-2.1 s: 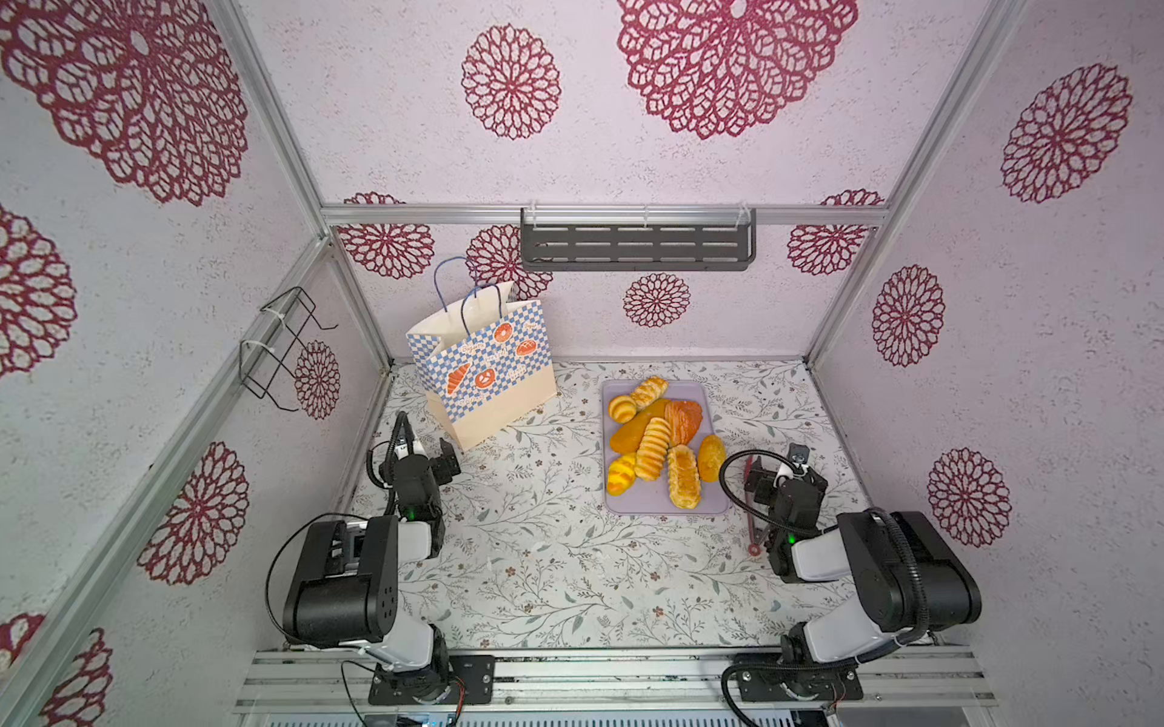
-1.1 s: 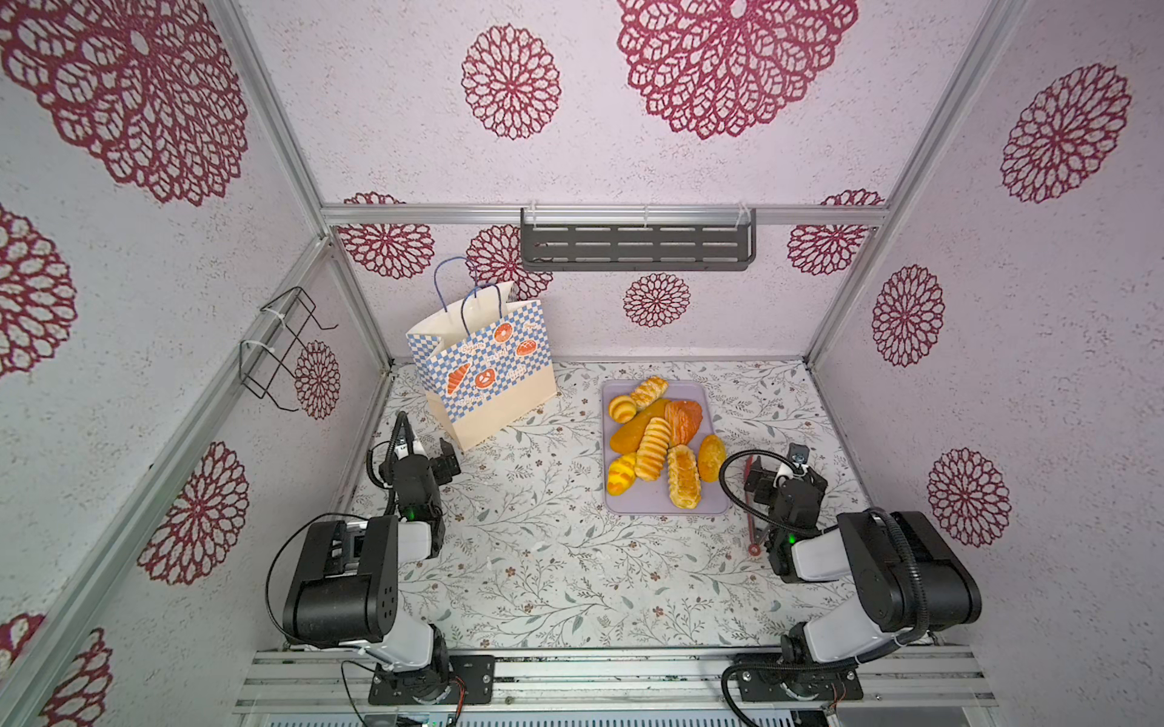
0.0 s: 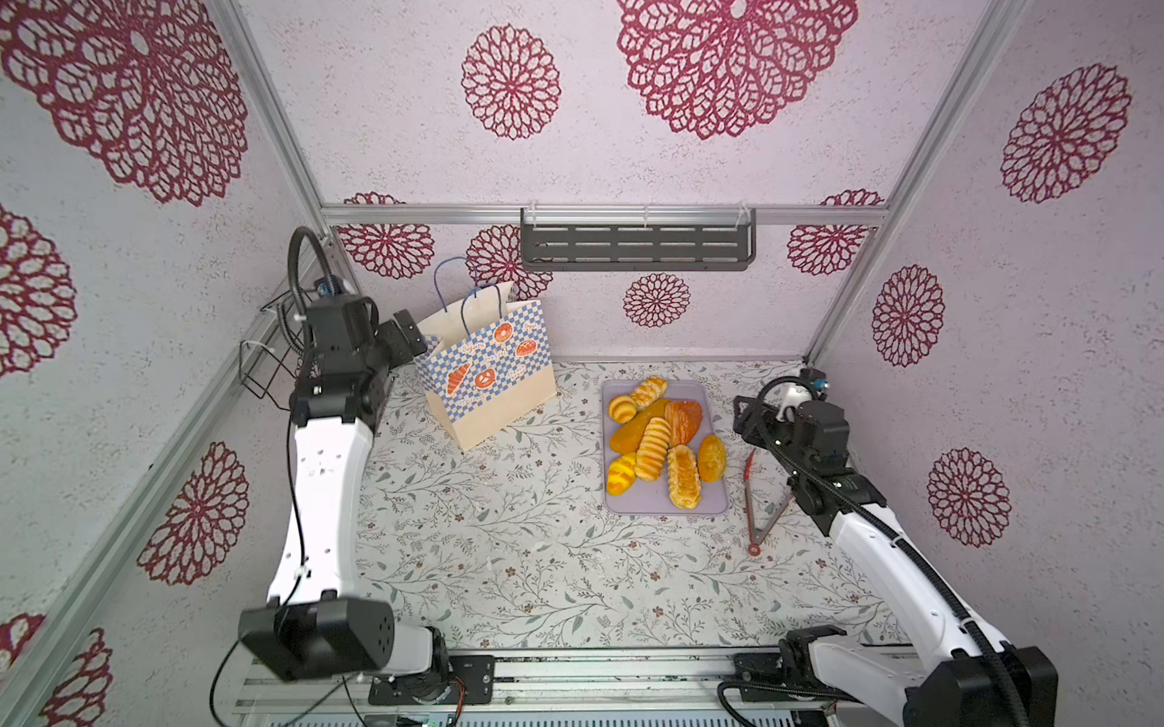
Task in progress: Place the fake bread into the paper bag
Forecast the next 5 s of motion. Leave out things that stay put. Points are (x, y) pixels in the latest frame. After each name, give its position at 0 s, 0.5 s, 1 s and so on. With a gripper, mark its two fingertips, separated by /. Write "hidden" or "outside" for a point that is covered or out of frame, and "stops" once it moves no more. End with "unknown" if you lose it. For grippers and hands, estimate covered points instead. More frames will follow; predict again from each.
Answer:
blue checkered paper bag: (484, 369) (484, 369) (484, 369) (486, 369) (480, 364) (489, 383) (510, 421) (518, 432) stops
robot's left gripper: (357, 345)/(408, 322) (392, 321)/(430, 312) (397, 325)/(437, 318) (413, 326)/(441, 324) (433, 323)/(434, 323) (448, 352)/(449, 352) (465, 404)/(466, 404) (462, 426)/(483, 406) (425, 400)/(469, 376) (517, 415)/(565, 410) (528, 412)/(575, 405)
robot's right gripper: (733, 400)/(760, 410) (642, 421)/(671, 422) (634, 430)/(663, 432) (630, 422)/(660, 426) (630, 423)/(660, 428) (644, 411)/(682, 416) (703, 395)/(748, 410) (736, 432)/(781, 453) (760, 464)/(805, 490) (751, 498)/(793, 523) (745, 503)/(784, 523)

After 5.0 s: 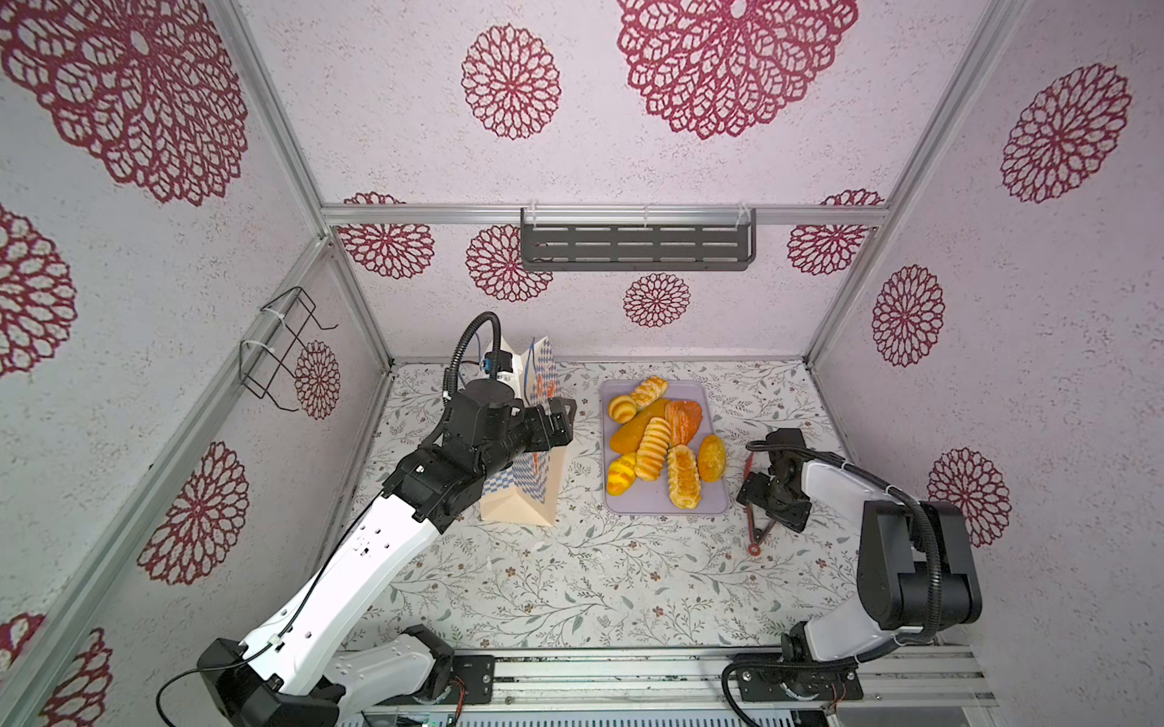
red tongs: (766, 502) (766, 502) (768, 503) (788, 480) (755, 408) (724, 341) (699, 318) (693, 316) (693, 322) stops
robot's left gripper: (528, 412)/(575, 405) (532, 411)/(578, 404) (531, 410)/(578, 404) (557, 408)/(601, 403) (608, 408)/(642, 401) (655, 384)/(677, 371) (678, 370)/(694, 360) (685, 368)/(694, 362) (689, 367)/(692, 364) stops
robot's right gripper: (745, 503)/(784, 523) (743, 502)/(781, 521) (756, 509)/(777, 518) (779, 481)/(791, 487) (748, 398)/(757, 403) (715, 343)/(718, 347) (692, 323)/(692, 328) (685, 322)/(685, 326) (684, 322)/(684, 328) (680, 323)/(680, 331) (672, 328)/(672, 333)

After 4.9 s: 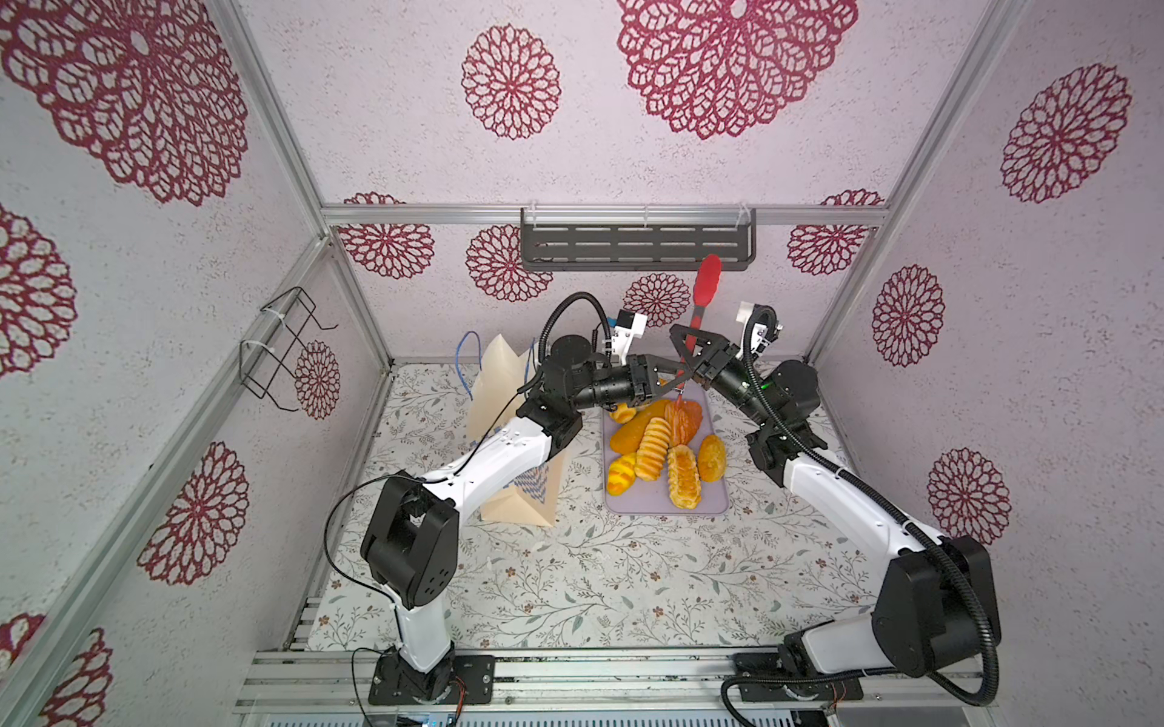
red tongs: (695, 329) (698, 327) (708, 341) (719, 381) (706, 413) (706, 432) (702, 440) (697, 443) (691, 448) (686, 453) (682, 456)
robot's left gripper: (690, 375)/(693, 372) (689, 377)/(693, 373) (663, 382)/(686, 371) (585, 351)/(631, 349) (467, 351)/(526, 345) (413, 401)/(466, 384) (414, 419)/(461, 396) (426, 417)/(471, 396) (436, 415)/(480, 396) (443, 414)/(488, 396) (465, 407)/(487, 400)
robot's right gripper: (671, 328)/(671, 334) (674, 329)/(674, 333) (689, 344)/(690, 349) (707, 388)/(715, 392) (687, 426)/(698, 428) (691, 450)/(710, 451) (686, 452)/(712, 452) (674, 458)/(701, 459) (665, 467)/(692, 470) stops

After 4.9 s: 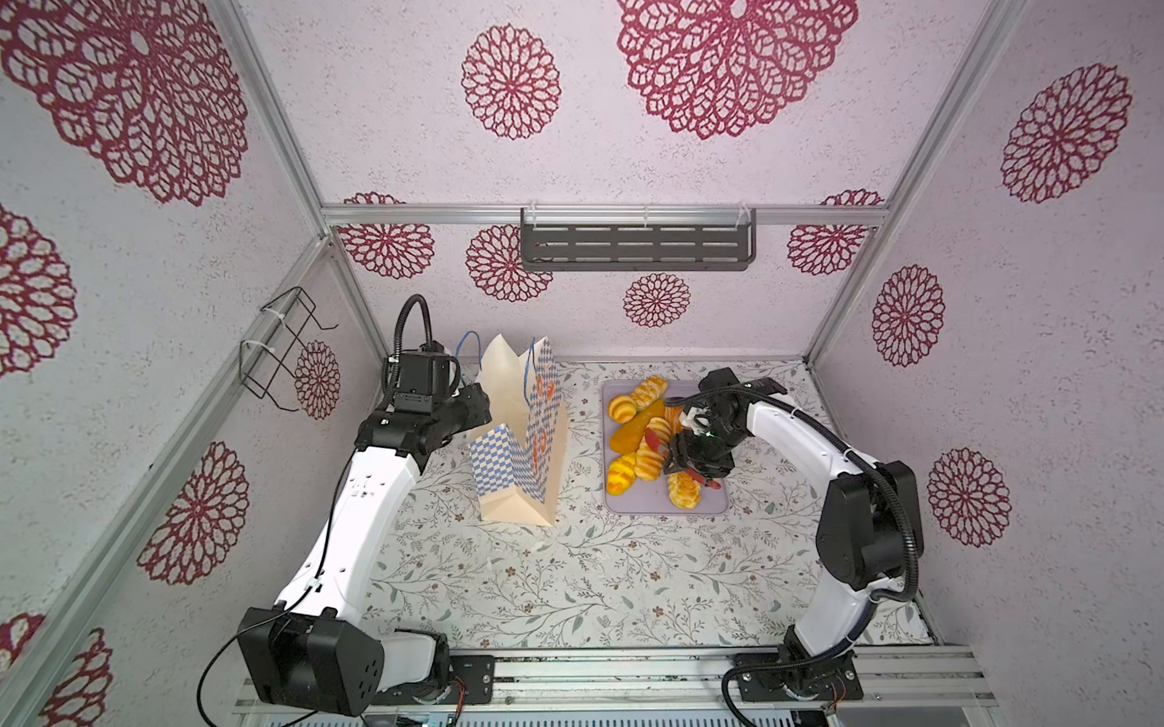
blue checkered paper bag: (518, 433) (522, 431) (522, 426) (519, 422) (520, 420) (529, 422) (534, 422) (534, 422) (531, 422) (540, 418) (538, 415)
red tongs: (682, 456) (680, 453) (680, 453) (680, 453) (685, 447) (692, 402) (664, 315) (601, 341) (597, 364) (600, 338) (593, 363)
long ridged bread: (653, 447) (653, 447) (653, 447) (651, 447) (653, 437) (660, 379) (626, 269) (564, 308) (562, 338) (565, 306) (557, 337)
robot's left gripper: (463, 408)/(488, 400) (478, 400)/(479, 400) (482, 399)/(483, 399) (481, 396)/(481, 396) (484, 393)/(484, 393) (498, 393)/(498, 393) (506, 393)/(506, 393) (507, 394)/(507, 394) (509, 393)/(509, 393) (508, 384)/(508, 384) (508, 381)/(508, 381)
robot's right gripper: (666, 472)/(693, 477) (662, 466)/(687, 472) (663, 464)/(687, 472) (664, 463)/(682, 469) (673, 463)/(685, 468) (679, 415)/(691, 420) (647, 324)/(657, 327) (589, 362)/(600, 364) (589, 384)/(602, 384) (592, 359)/(606, 358) (585, 381)/(599, 380)

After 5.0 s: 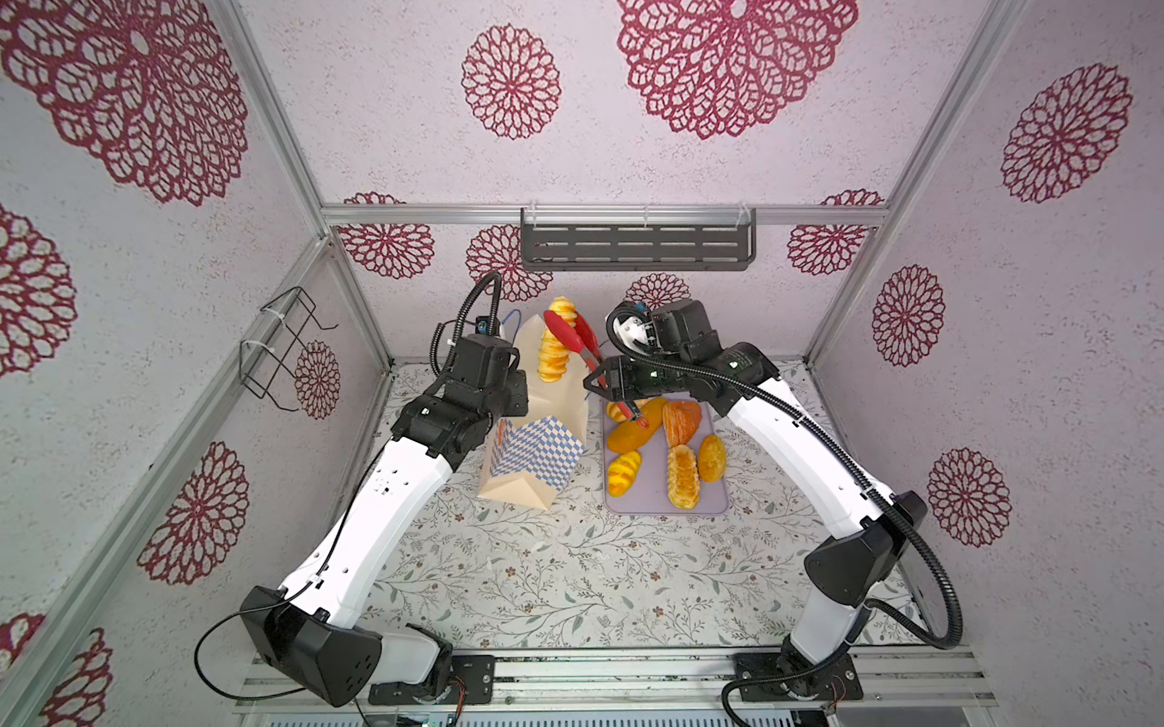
red tongs: (593, 365) (604, 380) (609, 384) (637, 372) (723, 396) (740, 462) (733, 472) (728, 473) (726, 473) (723, 465) (718, 443)
long ridged bread: (557, 340) (569, 363) hidden hidden hidden hidden (544, 442) stops
oval yellow bun: (711, 458) (711, 458) (711, 458) (711, 458) (711, 458) (711, 458) (711, 458) (710, 458) (708, 456) (705, 448) (698, 425)
robot's right gripper: (585, 384)/(599, 383) (593, 405)/(613, 402) (592, 406)/(615, 402) (620, 379)/(642, 378) (704, 418)/(725, 425) (719, 479)/(744, 487) (714, 483)/(741, 491) (710, 484)/(737, 492) (709, 483)/(731, 490) (715, 479)/(729, 483) (713, 458)/(724, 461)

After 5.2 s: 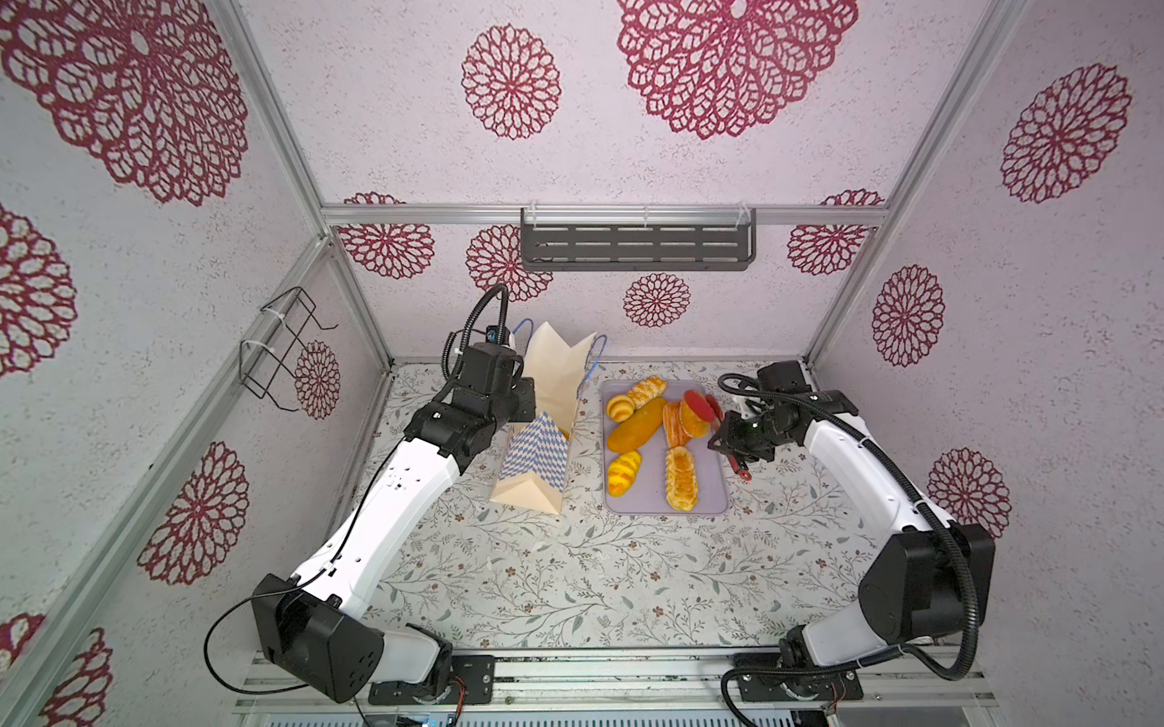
red tongs: (717, 434) (711, 353) (657, 330) (602, 344) (609, 363) (611, 376) (609, 393) (624, 396) (624, 397) (636, 386) (658, 361)
oval yellow bun: (695, 414) (682, 319) (623, 294) (569, 318) (577, 344) (577, 358) (569, 376) (586, 380) (574, 396) (558, 415) (539, 425)
robot's right gripper: (709, 445)/(720, 449) (701, 362)/(710, 367) (609, 335)/(618, 339) (594, 360)/(603, 364) (603, 382)/(614, 384) (606, 395)/(617, 396) (602, 410)/(614, 410) (619, 411)/(633, 411) (610, 413)/(627, 413) (607, 410)/(627, 410) (627, 376)/(648, 378)

